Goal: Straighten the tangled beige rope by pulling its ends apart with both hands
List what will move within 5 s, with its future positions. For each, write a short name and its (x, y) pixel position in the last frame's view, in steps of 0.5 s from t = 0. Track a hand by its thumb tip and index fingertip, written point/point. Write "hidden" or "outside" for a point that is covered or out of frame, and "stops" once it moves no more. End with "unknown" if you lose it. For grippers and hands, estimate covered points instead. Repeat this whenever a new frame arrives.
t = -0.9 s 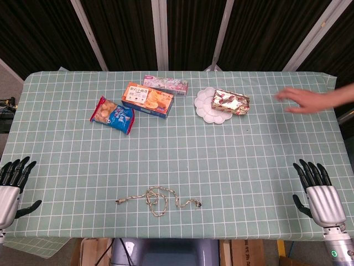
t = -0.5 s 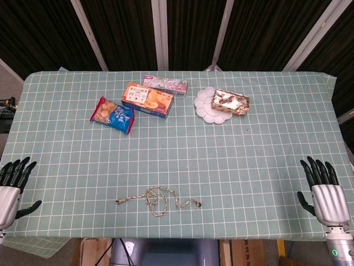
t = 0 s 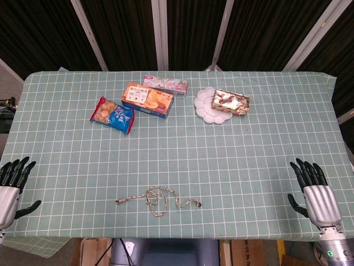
left robot hand: (40, 201)/(35, 162) (41, 200)/(36, 161) (42, 200)/(37, 161) (43, 199)/(38, 161) (43, 199)/(38, 160) (43, 199)/(38, 160) (43, 199)/(38, 160) (43, 199)/(38, 160) (43, 199)/(39, 160) (45, 199)/(42, 160) (69, 193)/(72, 168)
right robot hand: (289, 194)/(290, 162) (244, 200)/(240, 183) (208, 207)/(204, 196) (195, 207)/(193, 199) (192, 205)/(190, 199) (191, 205)/(190, 200) (192, 204)/(192, 199) (194, 203)/(194, 199) (196, 201)/(195, 198) (198, 201)/(197, 198) (201, 199)/(200, 196)

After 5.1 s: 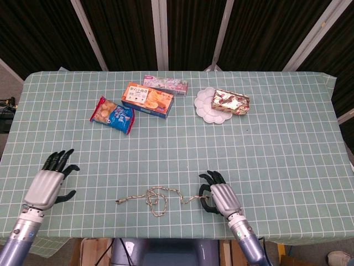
beige rope: (160, 198) (162, 198) (162, 198) (162, 198) (163, 197) (161, 190) (163, 182) (167, 178) (170, 176) stops
left robot hand: (75, 191)/(79, 170) (110, 201)/(113, 186) (122, 206)/(124, 196) (122, 203)/(123, 197) (122, 201)/(122, 198) (105, 186)/(106, 183) (80, 175)/(81, 172) (69, 175)/(70, 173) (68, 177)/(68, 175) (66, 179)/(66, 177) (67, 181)/(68, 173)
right robot hand: (201, 198)/(200, 196) (205, 196)/(204, 194) (207, 196)/(206, 193) (207, 196)/(206, 193) (209, 196)/(208, 193) (223, 188)/(222, 185) (248, 177)/(247, 175) (265, 173)/(265, 170) (273, 171)/(273, 168) (277, 172)/(277, 169) (278, 174)/(282, 170)

